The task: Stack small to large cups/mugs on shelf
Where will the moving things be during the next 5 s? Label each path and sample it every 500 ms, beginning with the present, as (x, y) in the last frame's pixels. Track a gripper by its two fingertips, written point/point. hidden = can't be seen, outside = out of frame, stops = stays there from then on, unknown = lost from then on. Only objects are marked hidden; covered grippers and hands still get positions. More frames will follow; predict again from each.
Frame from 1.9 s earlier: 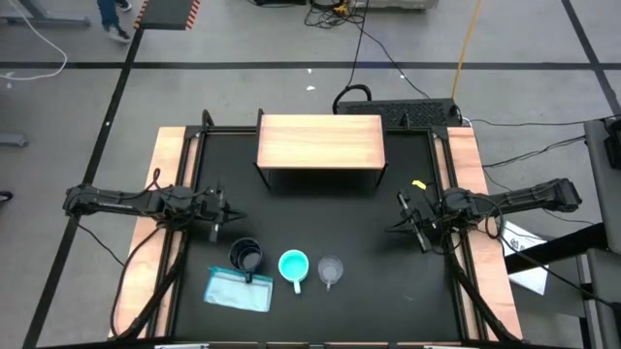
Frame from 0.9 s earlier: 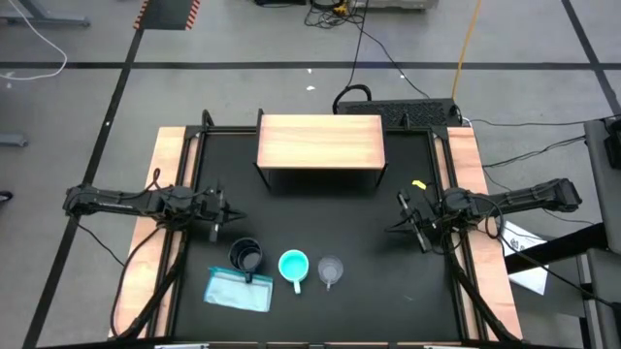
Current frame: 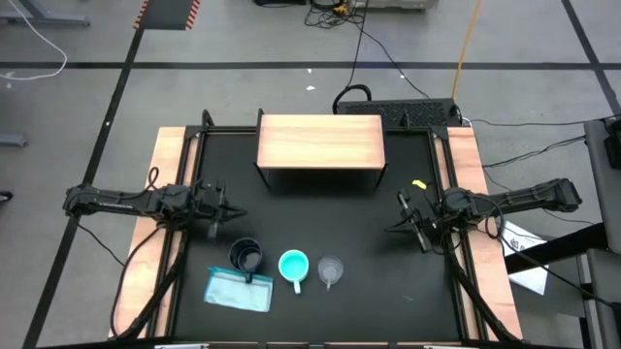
left gripper: (248, 211)/(248, 213) (245, 221)/(245, 223) (234, 231)/(233, 233) (243, 230)/(243, 232) (254, 241)/(249, 247) (253, 251)/(239, 260) (251, 255)/(234, 266) (249, 256)/(232, 266) (248, 253)/(232, 263) stops

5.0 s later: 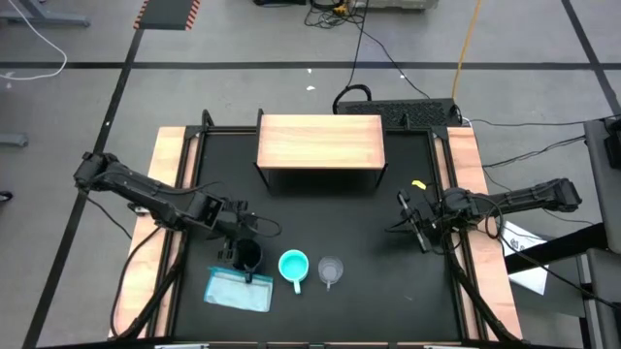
dark blue mug: (246, 257) (246, 257) (246, 257) (246, 256) (245, 256) (243, 255) (246, 253) (250, 231) (252, 229) (255, 228) (247, 232)
left gripper: (245, 251)/(230, 261) (244, 251)/(230, 261) (243, 252)/(230, 261) (241, 253)/(231, 259) (239, 253)/(232, 257) (238, 253)/(232, 257) (242, 251)/(236, 255) (246, 231)/(242, 235) (247, 227)/(242, 231) (248, 226)/(243, 230) (243, 230)/(237, 234)

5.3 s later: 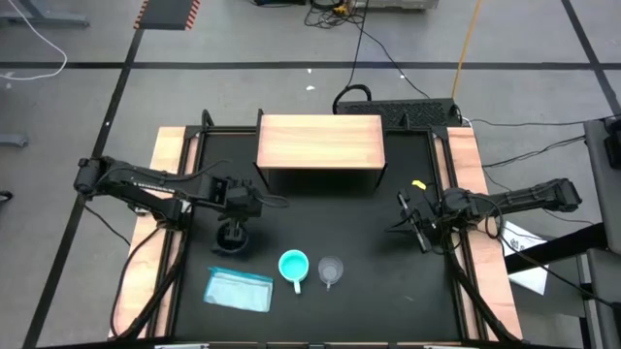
left gripper: (234, 236)/(229, 239) (236, 236)/(227, 239) (237, 236)/(224, 242) (237, 238)/(220, 244) stops

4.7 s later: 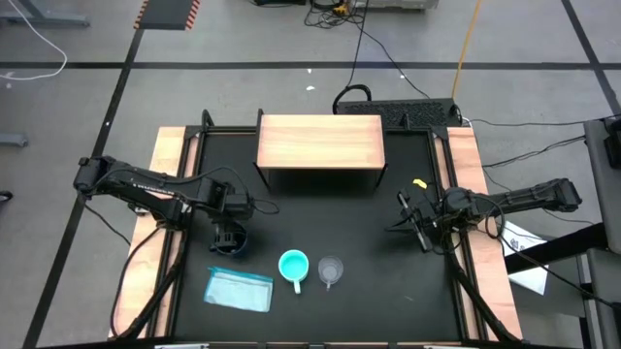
dark blue mug: (230, 240) (232, 240) (233, 239) (238, 232) (241, 224) (238, 213) (236, 203) (246, 191) (257, 180) (265, 166) (271, 151)
left gripper: (234, 242)/(218, 249) (228, 244)/(221, 248) (228, 242)/(222, 246) (233, 233)/(227, 237) (235, 223)/(229, 227) (233, 210)/(228, 214) (231, 197)/(227, 201) (241, 183)/(238, 187) (252, 169)/(248, 172) (259, 155)/(255, 159) (264, 142)/(260, 146)

